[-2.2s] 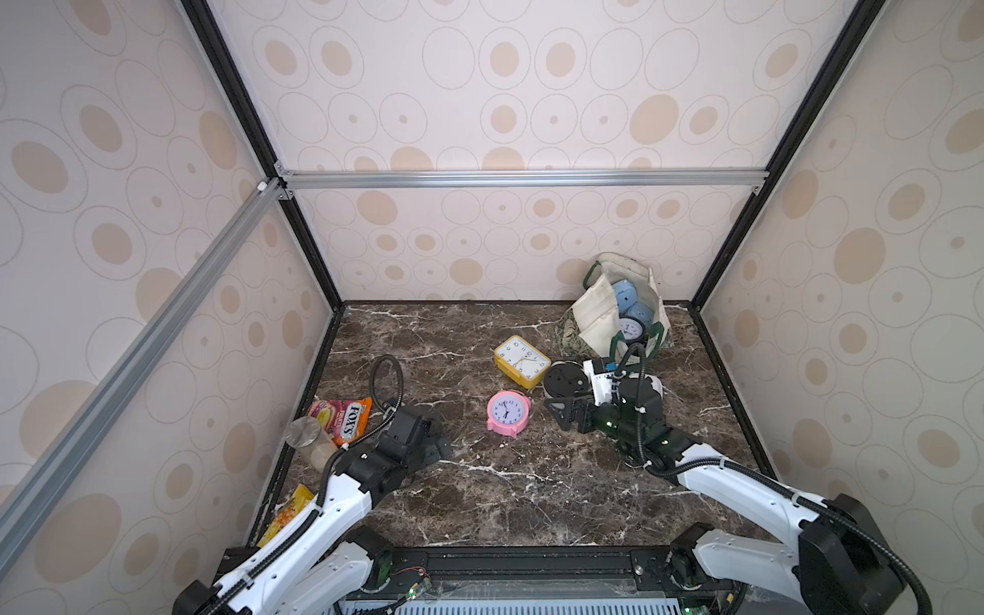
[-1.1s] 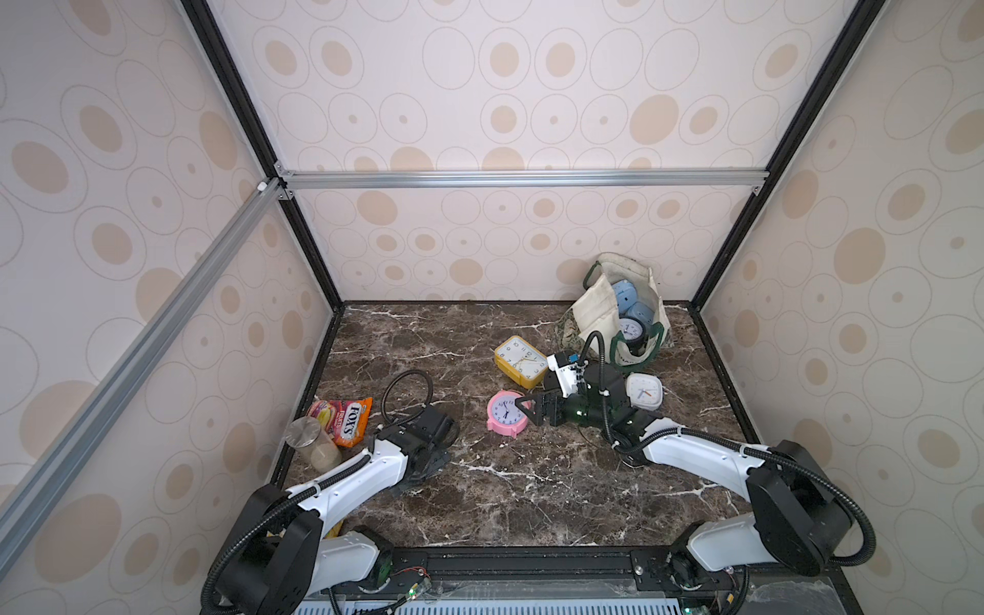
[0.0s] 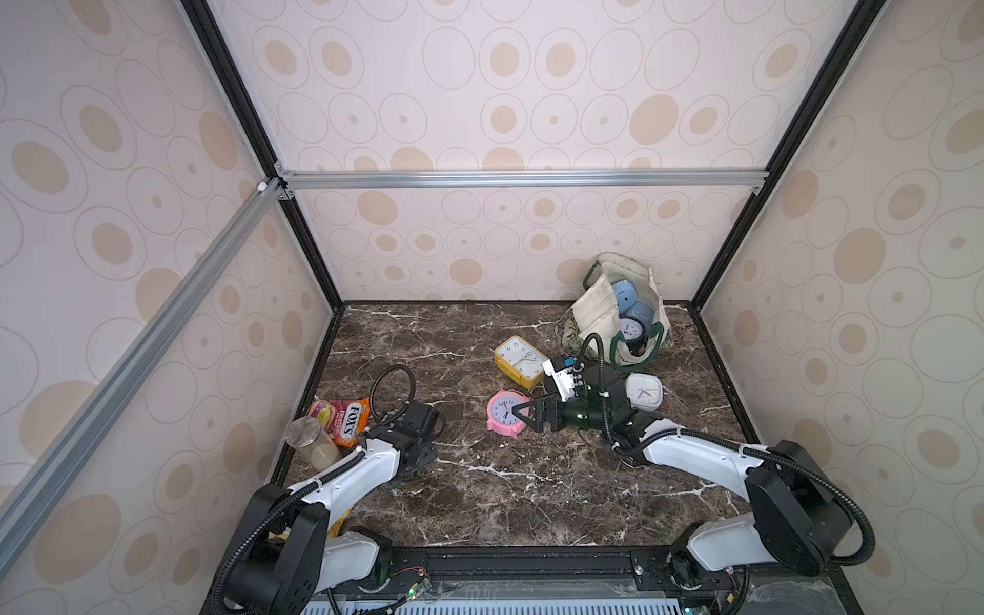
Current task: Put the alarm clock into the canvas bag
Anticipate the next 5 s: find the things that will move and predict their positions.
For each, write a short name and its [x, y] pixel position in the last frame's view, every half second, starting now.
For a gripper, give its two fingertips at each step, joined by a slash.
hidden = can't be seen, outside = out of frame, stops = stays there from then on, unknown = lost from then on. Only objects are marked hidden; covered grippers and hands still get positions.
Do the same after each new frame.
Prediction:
blue-grey round clock: [412, 457] [429, 418] [479, 389] [515, 395] [518, 395] [520, 395] [535, 383] [593, 345] [652, 311] [645, 311] [639, 312]
left gripper: [418, 466]/[434, 454] [438, 443]/[445, 430] [483, 429]/[480, 414] [515, 430]/[509, 418] [518, 430]/[512, 418] [520, 431]/[514, 418] [530, 436]/[514, 421] [531, 436]/[512, 423] [529, 437]/[509, 426] [525, 439]/[511, 422] [522, 441]/[513, 419]
right gripper: [512, 407]/[534, 429] [534, 392]/[548, 414] [548, 377]/[558, 396] [529, 388]/[543, 403] [524, 389]/[539, 401] [528, 392]/[537, 398] [542, 379]/[549, 385] [594, 350]/[599, 356] [644, 324]/[649, 331] [635, 327]/[642, 336] [627, 331]/[636, 342]

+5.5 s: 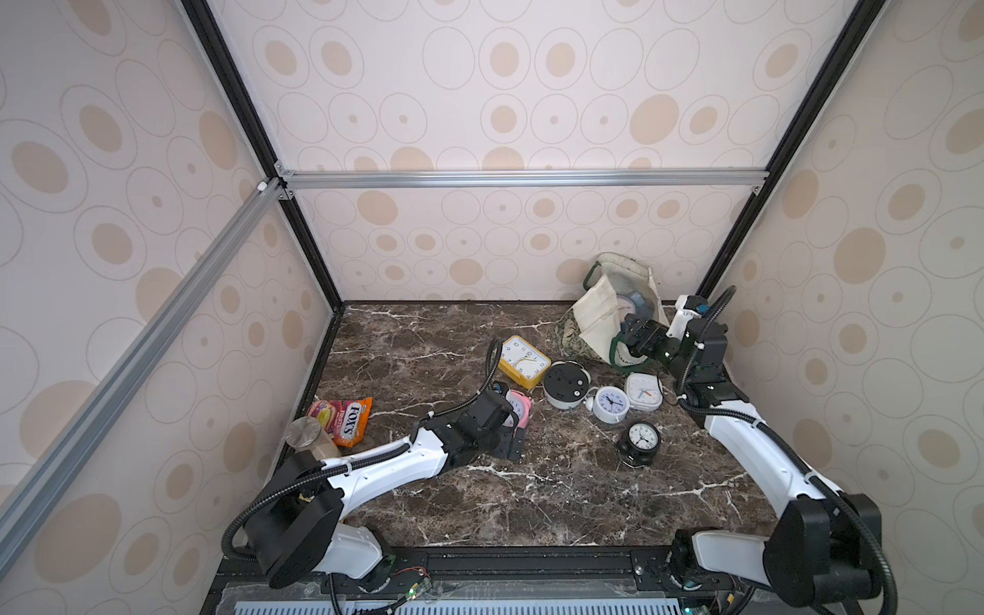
pink twin-bell alarm clock: [510, 411] [512, 409] [513, 408] [514, 407] [514, 406] [516, 405] [516, 406] [516, 407] [518, 407] [525, 408] [535, 411]
right gripper: [618, 334]/[629, 347] [617, 351]/[627, 365] [615, 367]/[626, 383] [613, 384]/[624, 401] [595, 389]/[612, 409] [584, 392]/[604, 414] [583, 392]/[603, 414] [582, 392]/[602, 414] [580, 396]/[599, 416] [569, 392]/[585, 412] [550, 383]/[564, 403]

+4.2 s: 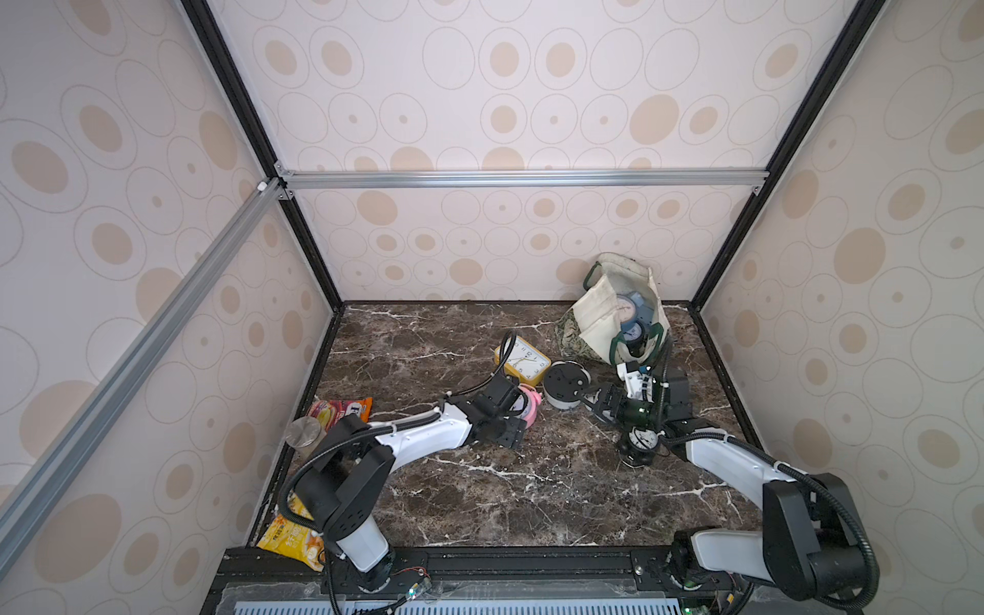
pink twin-bell alarm clock: [520, 406] [529, 409] [536, 412] [537, 413] [537, 414] [543, 408] [590, 365] [647, 314] [644, 315] [642, 316] [636, 313]
left gripper: [517, 435]/[521, 415] [519, 442]/[520, 425] [522, 447]/[521, 432] [523, 447]/[521, 432] [524, 449]/[520, 432] [524, 456]/[517, 437] [529, 452]/[516, 441] [535, 443]/[516, 443] stops
right gripper: [580, 398]/[598, 418] [561, 389]/[577, 409] [548, 384]/[563, 403] [548, 386]/[561, 401] [550, 389]/[558, 398] [557, 385]/[563, 391] [609, 352]/[613, 358] [670, 313]/[673, 320] [658, 316]/[662, 324] [647, 319]/[651, 327] [633, 315]/[638, 325]

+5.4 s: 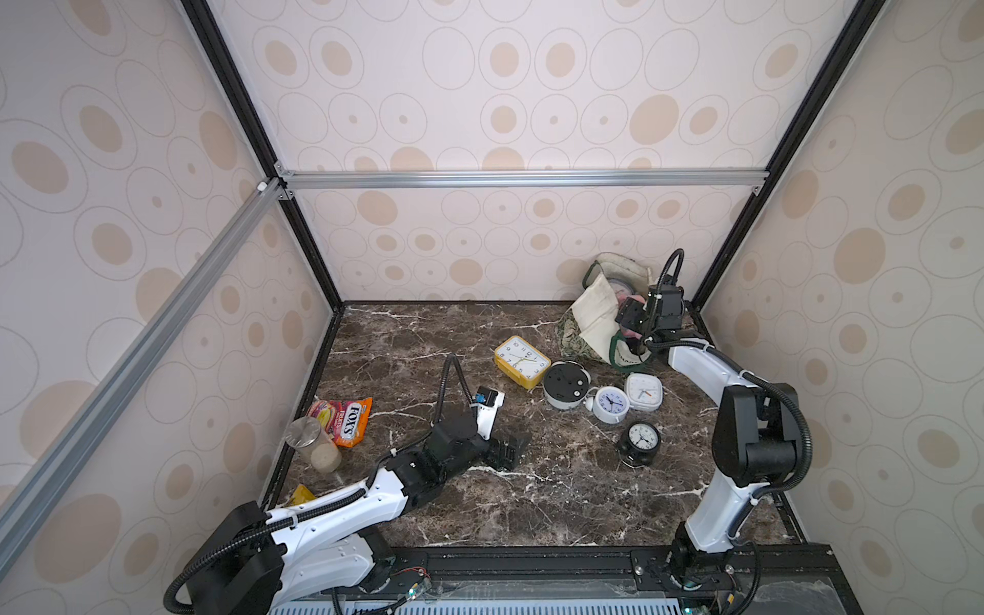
yellow rectangular alarm clock: [521, 361] [521, 361] [521, 361] [521, 361] [521, 361] [521, 361] [521, 361] [522, 361] [498, 372] [477, 380] [472, 381]
left gripper: [527, 440]/[510, 438] [530, 427]/[514, 424] [532, 414]/[517, 409] [524, 409]/[511, 403] [515, 409]/[506, 400] [506, 392]/[492, 380] [512, 371]/[501, 356] [507, 369]/[497, 355] [491, 372]/[480, 357] [478, 377]/[470, 359] [481, 386]/[479, 364]
right gripper: [621, 311]/[627, 323] [632, 313]/[635, 325] [643, 315]/[643, 327] [639, 322]/[636, 340] [641, 306]/[640, 321] [575, 320]/[580, 338] [535, 328]/[539, 345] [521, 339]/[527, 354] [496, 359]/[502, 373] [487, 374]/[493, 388] [500, 378]/[508, 391]

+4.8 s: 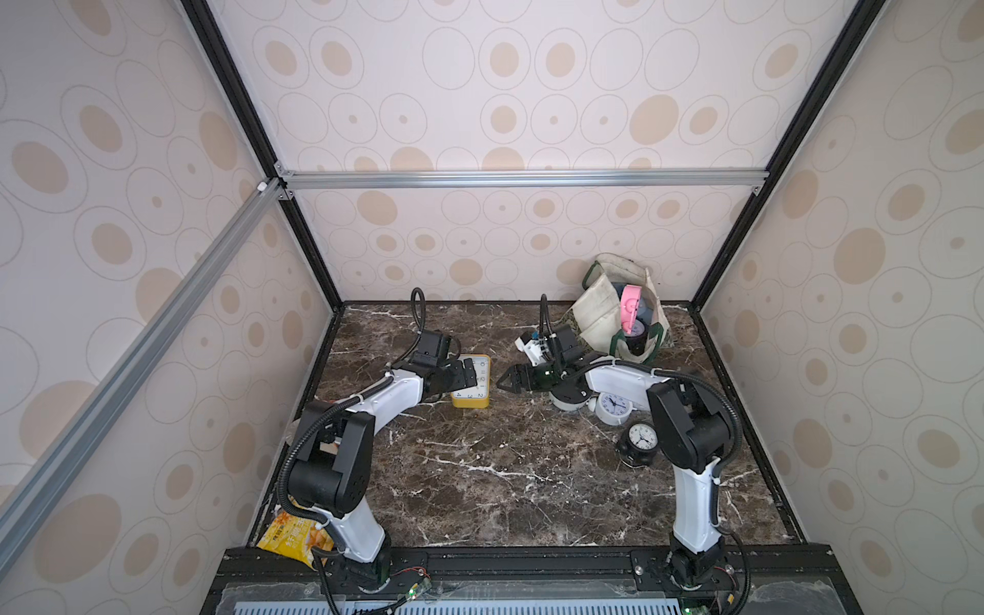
left gripper: [475, 383]/[472, 361] [488, 389]/[486, 367] [492, 388]/[490, 366] [484, 387]/[484, 365] [472, 395]/[477, 371] [460, 410]/[468, 387] [450, 425]/[460, 405] [450, 419]/[462, 399] [450, 420]/[463, 401] [452, 417]/[464, 399] [454, 408]/[466, 391]
right gripper: [498, 378]/[506, 391] [499, 378]/[507, 390] [494, 371]/[502, 385] [492, 358]/[501, 373] [495, 346]/[504, 361] [482, 351]/[493, 365] [465, 363]/[478, 376] [478, 364]/[491, 378] [485, 368]/[497, 382] [486, 373]/[499, 386] [482, 368]/[496, 378]

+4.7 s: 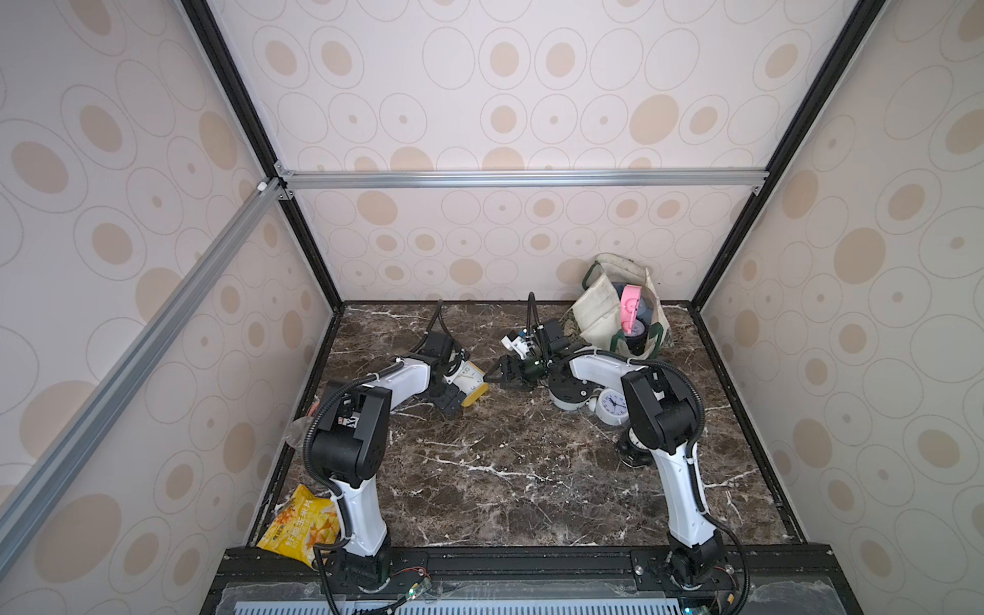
yellow rectangular alarm clock: [463, 380] [466, 375] [468, 372] [469, 372] [472, 373] [484, 376] [512, 378] [514, 377] [518, 374] [557, 350] [641, 317]
left gripper: [452, 412]/[464, 395] [455, 406]/[467, 390] [457, 401]/[469, 386] [458, 400]/[470, 385] [460, 401]/[472, 386] [471, 410]/[482, 393] [494, 418]/[505, 401] [495, 417]/[506, 400] [494, 418]/[506, 400] [495, 415]/[511, 393] [494, 412]/[514, 383]
right gripper: [484, 375]/[498, 386] [481, 365]/[494, 374] [478, 360]/[492, 368] [479, 366]/[493, 373] [485, 364]/[498, 371] [507, 338]/[517, 350] [515, 355]/[529, 367] [515, 366]/[527, 374] [520, 366]/[527, 371] [561, 345]/[567, 352] [638, 320]/[641, 331]

